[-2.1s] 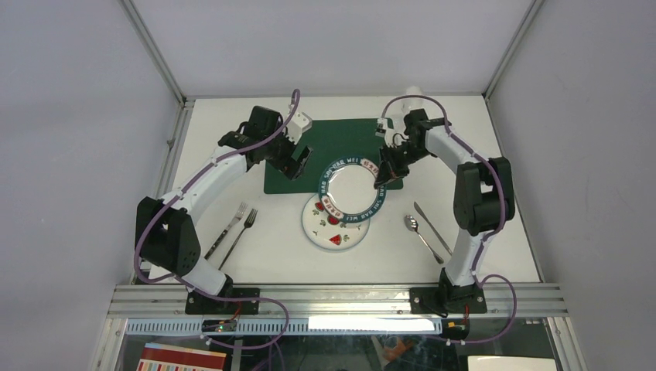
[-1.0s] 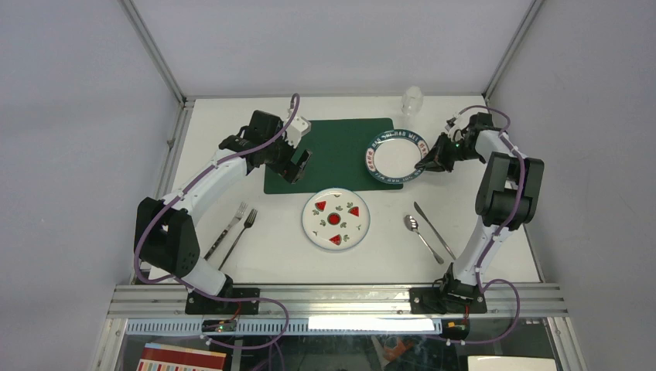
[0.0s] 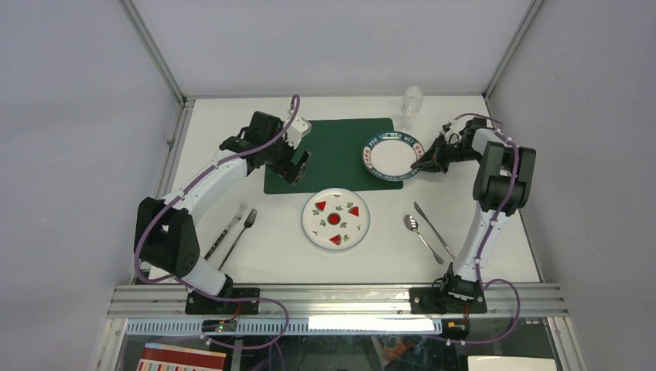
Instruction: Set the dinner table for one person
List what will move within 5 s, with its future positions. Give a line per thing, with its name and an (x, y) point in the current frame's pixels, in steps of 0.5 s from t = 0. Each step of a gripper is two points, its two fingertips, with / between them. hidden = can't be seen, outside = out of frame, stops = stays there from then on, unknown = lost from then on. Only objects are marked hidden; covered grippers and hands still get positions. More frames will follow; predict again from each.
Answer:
watermelon-patterned white plate: (335, 219) (335, 219) (335, 219) (335, 219) (335, 219) (335, 219) (335, 219) (336, 219) (337, 220) (335, 216) (335, 197)
robot's left gripper: (282, 159)/(303, 176) (282, 160)/(303, 178) (282, 161)/(303, 178) (283, 161)/(304, 179) (286, 173)/(305, 190) (293, 195)/(310, 209) (295, 204)/(311, 216) (297, 208)/(308, 216) (307, 214)/(310, 216) (306, 208)/(307, 209) (307, 190)/(308, 191)
robot's right gripper: (412, 167)/(412, 167) (411, 169)/(412, 169) (410, 167)/(413, 173) (416, 169)/(422, 177) (422, 168)/(431, 172) (385, 193)/(394, 192) (365, 208)/(374, 204) (359, 208)/(368, 204) (364, 209)/(364, 209) (364, 208)/(364, 208) (364, 190)/(365, 190)

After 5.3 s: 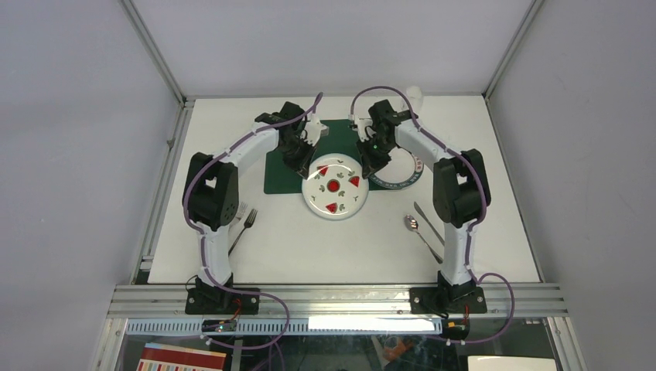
watermelon-patterned white plate: (335, 187) (332, 171) (331, 162) stops
robot's left gripper: (307, 177)/(308, 177) (304, 166)/(305, 167) (303, 151)/(304, 152) (303, 150)/(304, 150) (302, 151)/(305, 152) (296, 144)/(315, 157) (286, 144)/(307, 158) (298, 164)/(318, 173) (290, 150)/(311, 156) stops
robot's right gripper: (364, 177)/(364, 177) (360, 166)/(360, 166) (359, 152)/(359, 152) (358, 150)/(358, 150) (356, 151)/(357, 151) (349, 146)/(357, 142) (359, 148)/(368, 144) (356, 168)/(366, 168) (347, 162)/(356, 164) (348, 171)/(356, 172) (347, 170)/(356, 171)

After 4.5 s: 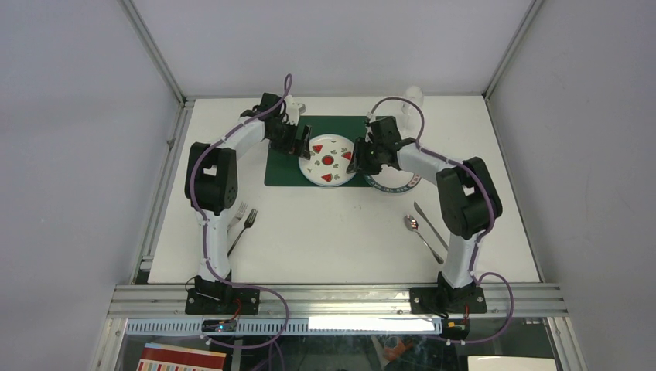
robot's left gripper: (288, 153)/(309, 157) (292, 151)/(312, 156) (299, 155)/(316, 159) (299, 159)/(304, 160) (301, 155)/(304, 155) (301, 154)/(306, 155) (303, 157)/(309, 159) (300, 155)/(311, 158) (291, 138)/(306, 142) (296, 146)/(311, 150) (296, 143)/(310, 147)
robot's right gripper: (348, 171)/(357, 172) (347, 170)/(356, 171) (347, 171)/(355, 172) (355, 167)/(355, 167) (358, 149)/(358, 149) (358, 149)/(359, 149) (356, 155)/(361, 155) (357, 147)/(364, 147) (398, 130)/(406, 131) (430, 166)/(437, 170) (428, 176)/(434, 181)

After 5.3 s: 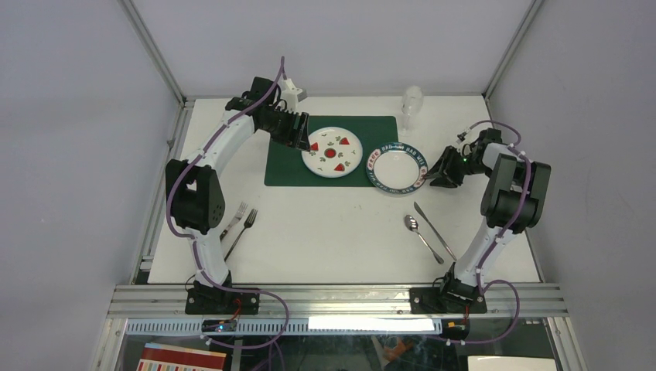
green-rimmed lettered plate: (397, 168) (397, 168) (396, 165) (399, 148) (373, 149) (354, 150) (343, 150) (333, 151) stops
robot's right gripper: (424, 177)/(430, 183) (422, 172)/(425, 176) (421, 173)/(421, 173) (426, 154)/(426, 154) (396, 153)/(396, 153) (378, 153)/(378, 153) (369, 145)/(369, 145) (358, 148)/(358, 148) stops

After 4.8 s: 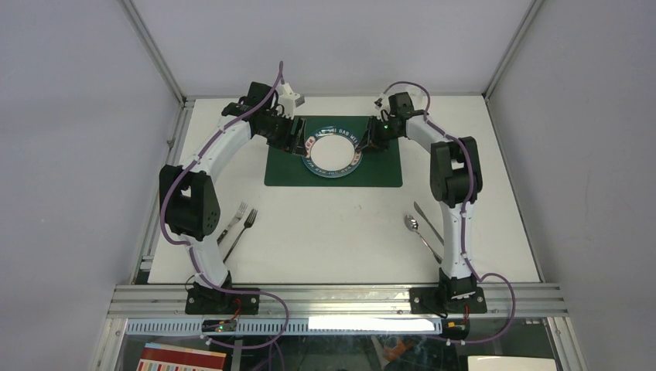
robot's left gripper: (292, 149)/(306, 154) (292, 149)/(306, 154) (284, 146)/(300, 151) (263, 156)/(270, 158) (265, 172)/(267, 172) (272, 175)/(273, 176) (272, 176)/(273, 176) (275, 178)/(276, 178) (282, 182)/(282, 183) (283, 186)/(283, 186) (282, 192)/(282, 192)
robot's right gripper: (357, 151)/(361, 152) (364, 149)/(369, 150) (383, 149)/(387, 149) (403, 160)/(403, 160) (398, 174)/(398, 174) (392, 179)/(392, 179) (393, 179)/(393, 179) (396, 178)/(396, 178) (403, 177)/(403, 177) stops

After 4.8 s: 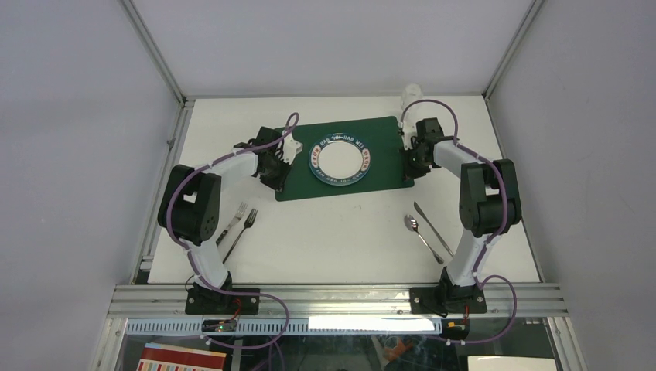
green-rimmed lettered plate: (339, 159) (339, 163) (338, 167) (339, 169) stops
watermelon-patterned white plate: (339, 160) (339, 164) (338, 168) (339, 170) stops
dark green placemat: (340, 158) (340, 162) (339, 166) stops
robot's left gripper: (282, 191)/(283, 191) (281, 193)/(281, 193) (278, 194)/(279, 194) (278, 194)/(278, 194) (277, 194)/(277, 194) (277, 196)/(277, 196) (277, 196)/(277, 197) (277, 198)/(278, 198) (263, 169)/(280, 178) (248, 144)/(273, 156) (245, 151)/(271, 162)
robot's right gripper: (404, 181)/(404, 181) (402, 189)/(402, 189) (398, 198)/(398, 198) (398, 201)/(398, 201) (399, 207)/(400, 207) (401, 204)/(401, 204) (402, 204)/(402, 204) (402, 199)/(402, 199) (399, 170)/(402, 169) (423, 109)/(443, 104) (420, 116)/(437, 112)

